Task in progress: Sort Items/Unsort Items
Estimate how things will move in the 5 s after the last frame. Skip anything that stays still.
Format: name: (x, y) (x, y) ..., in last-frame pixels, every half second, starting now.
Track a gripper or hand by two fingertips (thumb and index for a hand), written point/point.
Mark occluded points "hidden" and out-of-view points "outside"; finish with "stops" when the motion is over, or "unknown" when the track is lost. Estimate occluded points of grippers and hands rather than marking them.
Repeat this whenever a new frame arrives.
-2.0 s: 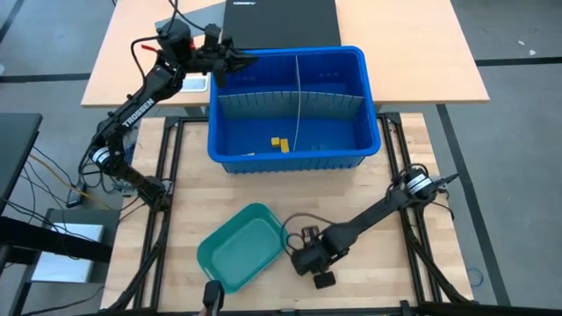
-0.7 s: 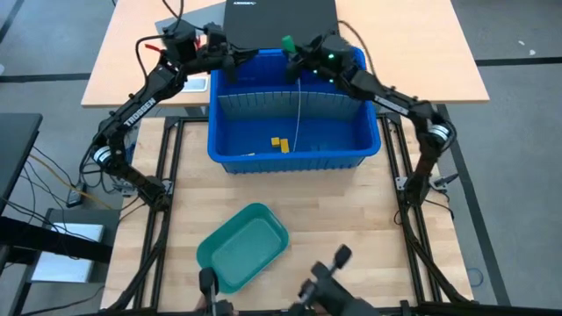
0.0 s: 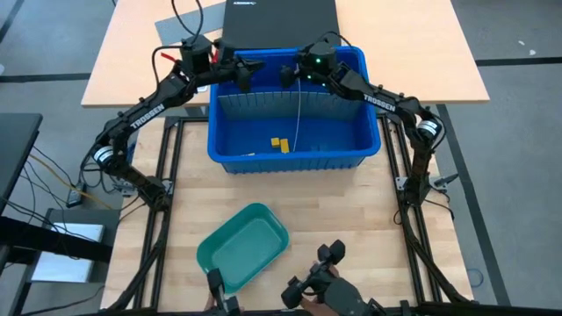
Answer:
teal plastic tray: (242, 248) (242, 248) (242, 248) (242, 248) (242, 248) (242, 248) (242, 248) (242, 248) (249, 248) (256, 241) (256, 241)
robot's left gripper: (264, 63)/(264, 63) (264, 91)/(264, 91) (249, 140)/(249, 140) (248, 132)/(248, 132) (236, 166)/(236, 166) (208, 218)/(208, 218) (205, 262)/(205, 262) (189, 283)/(189, 283) (202, 245)/(202, 245) (220, 204)/(220, 204) (229, 164)/(229, 164)
robot's right gripper: (279, 65)/(293, 58) (307, 77)/(308, 76) (332, 125)/(332, 125) (337, 123)/(337, 123) (337, 130)/(337, 130) (337, 134)/(337, 134) (337, 134)/(337, 134) (337, 134)/(337, 134) (335, 130)/(335, 130) (324, 77)/(324, 77) (326, 69)/(326, 69)

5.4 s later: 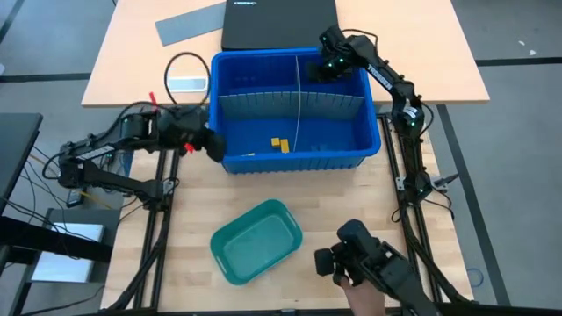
robot's left gripper: (226, 138)/(226, 138) (222, 129)/(222, 129) (222, 127)/(222, 127) (222, 129)/(222, 129) stops
robot's right gripper: (318, 81)/(318, 81) (324, 87)/(327, 87) (321, 97)/(330, 97) (319, 105)/(332, 105) (324, 107)/(325, 107) (316, 82)/(316, 82) (319, 71)/(319, 71) (309, 96)/(316, 94) (309, 90)/(318, 88) (317, 89)/(327, 87) (318, 104)/(328, 102)

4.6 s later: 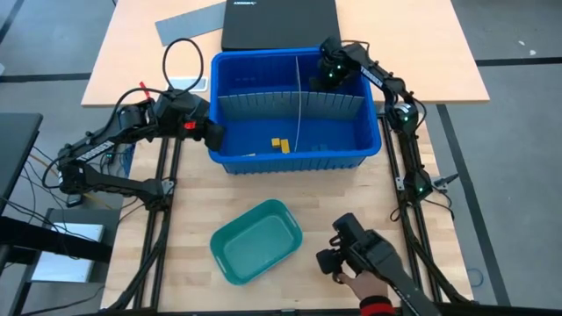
hand on the right: (339, 276)/(358, 264) (342, 273)/(358, 263) (345, 271)/(358, 262) (347, 265)/(359, 257) (350, 270)/(367, 261) (348, 282)/(367, 268) outside outside outside outside outside
robot's left gripper: (227, 129)/(227, 129) (227, 129)/(227, 129) (227, 129)/(227, 129) (227, 130)/(227, 130) (227, 130)/(227, 130) (227, 131)/(227, 131) (231, 130)/(231, 130) (228, 118)/(229, 118) (224, 119)/(224, 119) stops
robot's right gripper: (317, 94)/(327, 92) (317, 105)/(327, 102) (317, 108)/(324, 106) (320, 92)/(320, 92) (314, 76)/(314, 76) (313, 79)/(317, 78) (305, 92)/(312, 89) (299, 104)/(308, 103) (296, 112)/(299, 111) (301, 112)/(301, 112) (303, 110)/(303, 110)

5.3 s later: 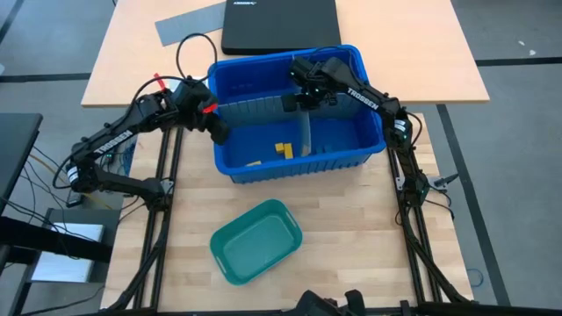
teal plastic tray: (256, 241) (256, 241) (256, 241) (256, 241) (256, 241) (256, 241) (256, 241) (256, 241) (253, 230) (250, 216) (255, 220)
gray slotted divider: (302, 105) (302, 105) (302, 105) (305, 97) (309, 85) (311, 85) (326, 147) (342, 208) (339, 236) (329, 244) (342, 253)
robot's right gripper: (303, 110)/(303, 110) (303, 109)/(303, 109) (303, 109)/(303, 109) (307, 104)/(307, 104) (325, 83)/(325, 83) (322, 85)/(322, 85) (330, 138)/(330, 138) (340, 191)/(340, 191) (353, 228)/(353, 228) (329, 233)/(329, 233) (345, 247)/(345, 247)

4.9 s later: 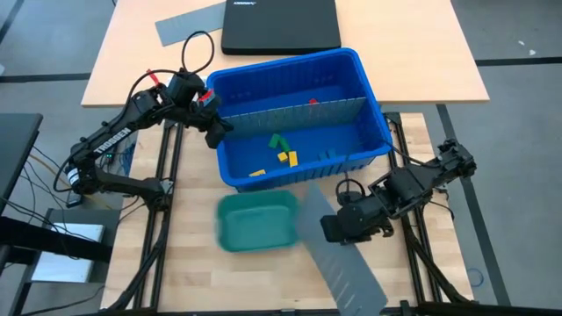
teal plastic tray: (258, 220) (241, 218) (234, 218) stops
gray slotted divider: (340, 253) (352, 252) (350, 248) (338, 242) (326, 236) (333, 234) (336, 235) (325, 239) stops
robot's left gripper: (234, 128)/(234, 128) (234, 128)/(234, 128) (233, 128)/(233, 128) (233, 129)/(233, 130) (232, 129)/(232, 129) (231, 131)/(231, 131) (231, 130)/(231, 130) (231, 130)/(231, 130) (231, 131)/(231, 131) (235, 126)/(235, 126) (244, 111)/(244, 111)
robot's right gripper: (345, 244)/(345, 244) (349, 239)/(349, 239) (348, 237)/(348, 237) (344, 235)/(344, 235) (338, 235)/(338, 235) (339, 229)/(344, 228) (346, 234)/(361, 229) (324, 227)/(332, 222) (335, 236)/(336, 236) (322, 217)/(322, 217) (292, 122)/(292, 122)

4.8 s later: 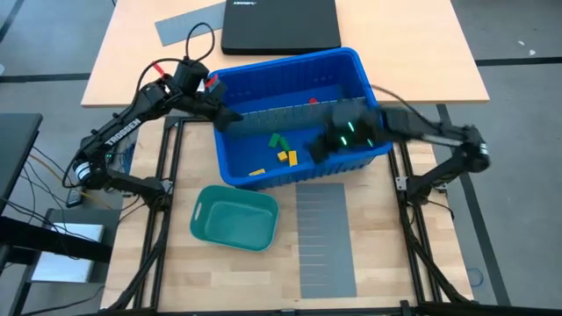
green block: (284, 145) (284, 145) (284, 145) (284, 145) (284, 145) hidden (251, 184) (255, 209) (260, 226) (256, 223) (262, 227)
robot's left gripper: (243, 118)/(243, 118) (239, 102)/(239, 102) (235, 97)/(235, 97) (234, 97)/(234, 97) (233, 100)/(233, 100) (233, 100)/(233, 100) (234, 102)/(234, 102) (234, 101)/(234, 101) (234, 101)/(234, 101) (232, 101)/(232, 101) (226, 110)/(226, 110)
robot's right gripper: (305, 148)/(305, 148) (279, 124)/(283, 122) (278, 145)/(288, 140) (279, 146)/(290, 141) (282, 149)/(287, 146) (273, 137)/(279, 134) (259, 161)/(261, 157) (254, 205)/(255, 196) (251, 155)/(260, 145) (268, 141)/(282, 143) (268, 133)/(281, 138)

